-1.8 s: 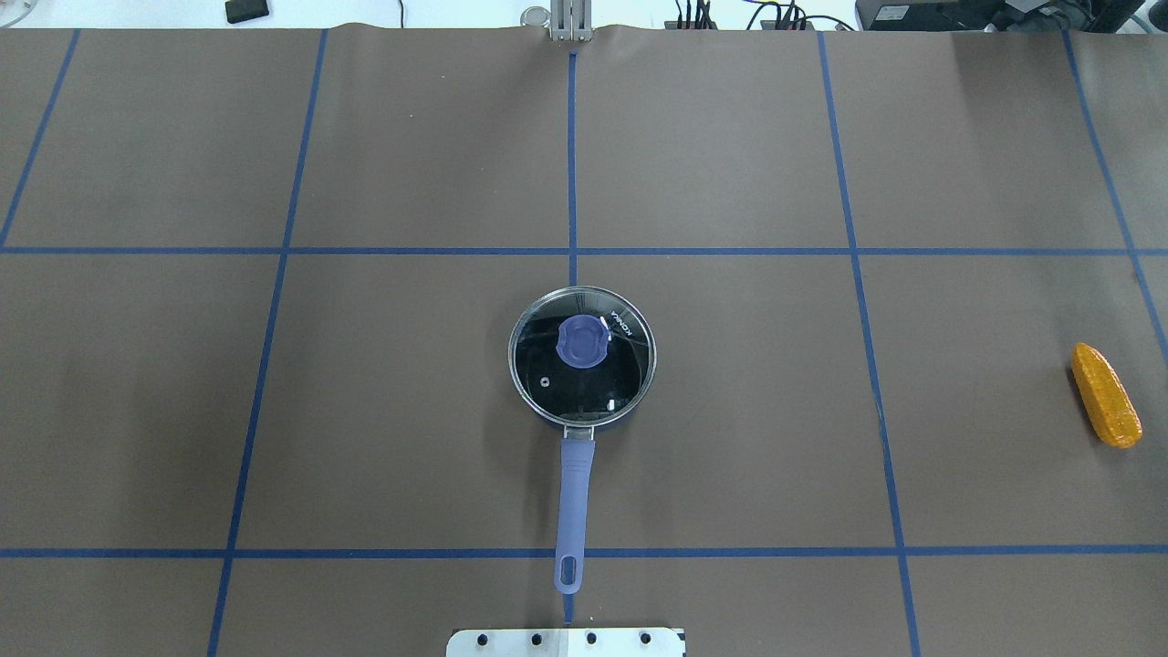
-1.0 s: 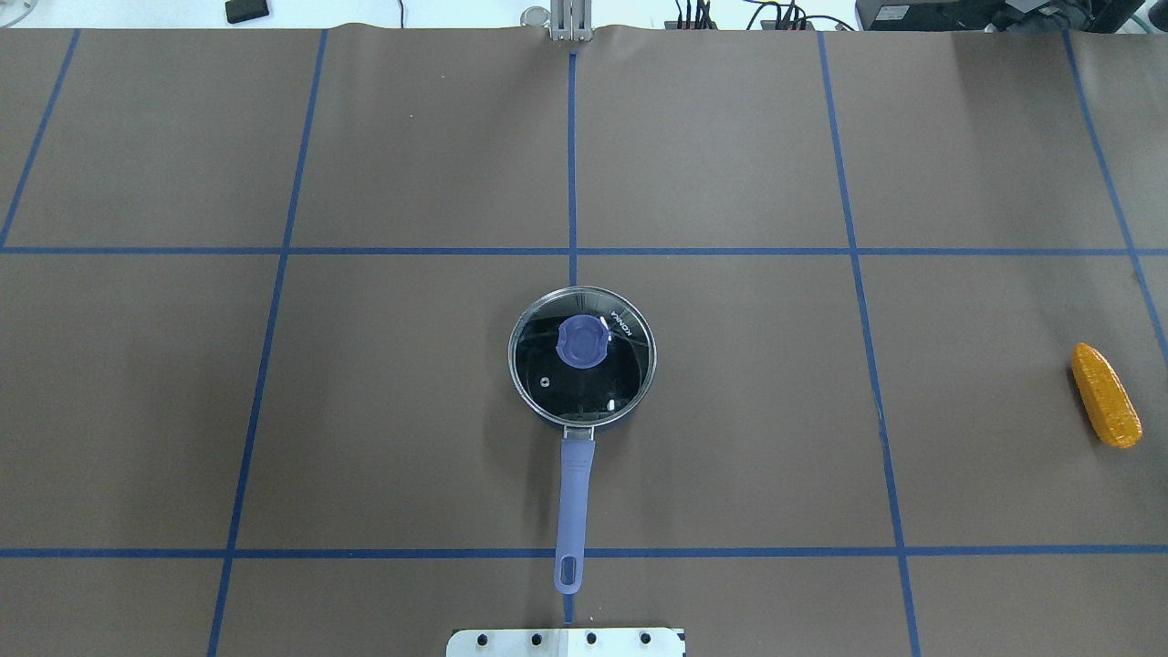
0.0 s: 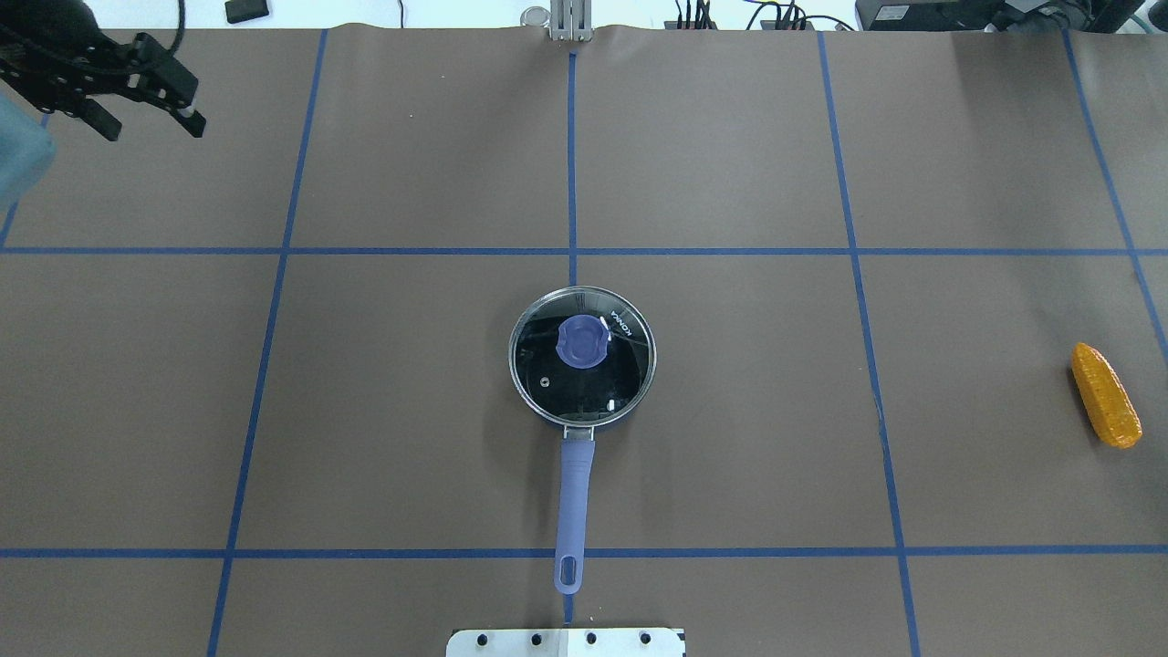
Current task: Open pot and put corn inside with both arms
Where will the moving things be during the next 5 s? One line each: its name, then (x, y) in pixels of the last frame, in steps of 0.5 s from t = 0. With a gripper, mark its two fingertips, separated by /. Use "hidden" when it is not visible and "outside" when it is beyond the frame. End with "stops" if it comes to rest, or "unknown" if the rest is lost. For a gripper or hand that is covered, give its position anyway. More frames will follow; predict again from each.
robot's left gripper: (123, 134)/(202, 131) (321, 196)/(403, 194) (470, 264)/(554, 263) (538, 315)/(618, 315) (547, 321)/(626, 320) (546, 322)/(624, 321) (544, 322)/(622, 321) (539, 323)/(617, 322) (538, 325)/(615, 324) (540, 333)/(616, 333) (543, 335)/(613, 335)
robot's right gripper: outside outside outside outside outside (1152, 312)/outside (1119, 342)/outside (1080, 363)/(1141, 353) (1065, 381)/(1125, 367) stops

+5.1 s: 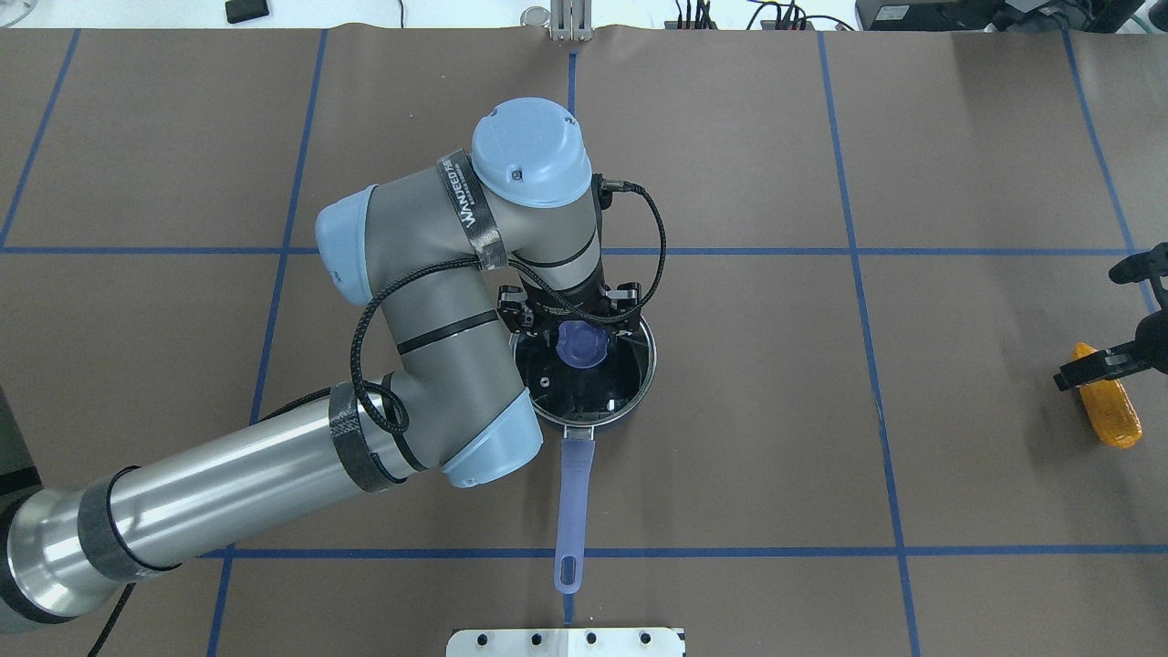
glass lid with blue knob: (582, 356) (579, 356) (562, 328) (544, 298) (507, 269) (426, 256) (317, 255) (229, 263) (170, 266) (137, 276) (134, 289)
yellow corn cob: (1106, 396) (1106, 396) (1106, 396) (1106, 396) (1111, 401) (1099, 385) (1052, 344) (955, 321) (806, 323) (696, 339) (639, 357)
robot's left gripper: (544, 336)/(612, 336) (555, 338)/(603, 338) (558, 327)/(607, 327) (519, 278)/(569, 276) (477, 246)/(527, 244) (403, 235)/(451, 236) (287, 232)/(331, 239) (199, 241)/(241, 254) (136, 242)/(176, 258) (104, 250)/(142, 268) (100, 265)/(137, 282)
robot's right gripper: (1062, 382)/(1122, 368) (1062, 383)/(1122, 369) (1068, 390)/(1128, 373) (1078, 410)/(1130, 391) (1093, 413)/(1119, 402) (1083, 399)/(1108, 387) (1028, 357)/(1054, 345) (940, 336)/(967, 323) (778, 335)/(808, 325) (667, 360)/(699, 350) (617, 375)/(650, 364)

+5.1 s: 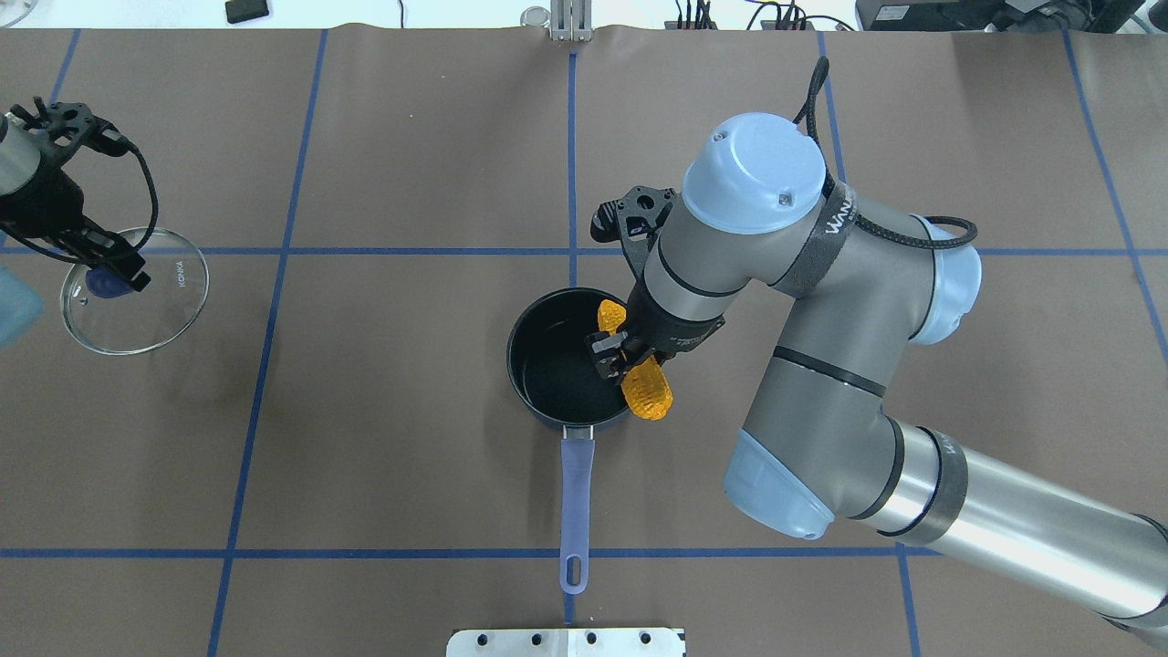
glass lid with blue knob: (135, 290) (165, 284) (173, 285) (175, 287) (180, 287) (196, 291) (209, 294) stops
yellow corn cob: (635, 360) (625, 361) (603, 359) (595, 369) (571, 372) stops
robot's left gripper: (103, 266)/(139, 283) (135, 260)/(171, 275) (145, 262)/(179, 276) (147, 264)/(181, 278) (152, 265)/(186, 279) (178, 273)/(212, 285) (182, 273)/(215, 286) (174, 267)/(221, 285) (140, 237)/(192, 255) outside/(65, 193) outside
robot's right gripper: (616, 377)/(649, 366) (607, 379)/(640, 367) (585, 373)/(616, 363) (575, 380)/(612, 367) (558, 383)/(626, 359) (561, 384)/(629, 360) (563, 384)/(631, 361) (566, 385)/(634, 361) (574, 366)/(642, 344) (615, 319)/(684, 302) (730, 201)/(802, 193)

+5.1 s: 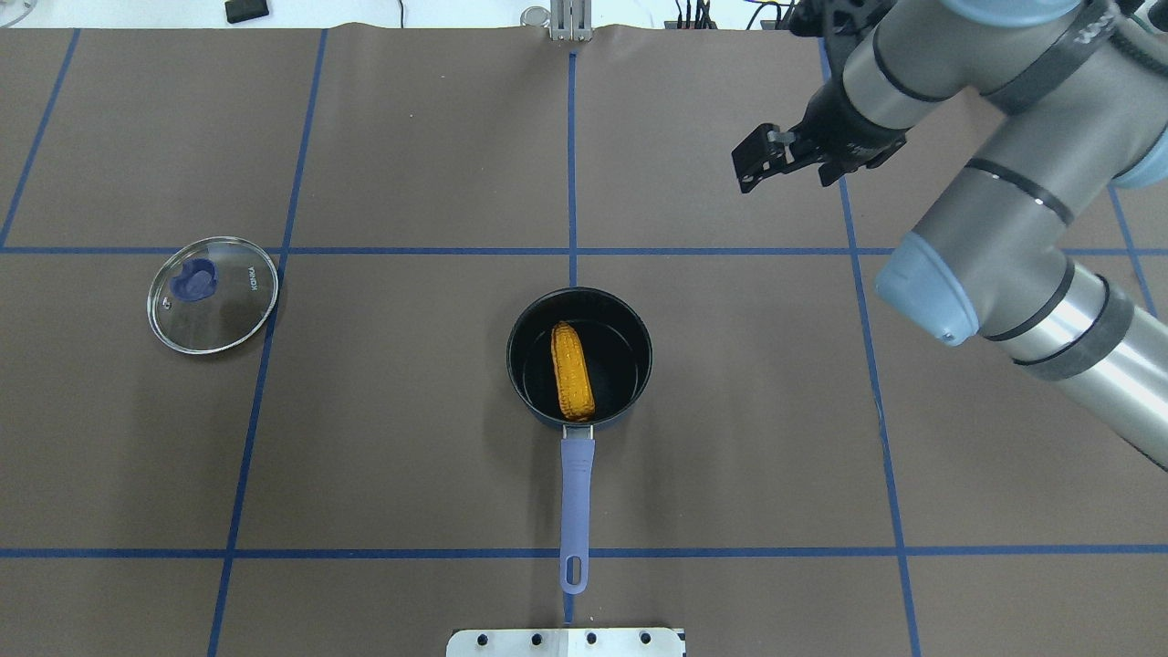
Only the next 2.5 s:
robot's right gripper: (748, 184)/(822, 177) (954, 90)/(1039, 77) (1145, 171)/outside outside outside outside

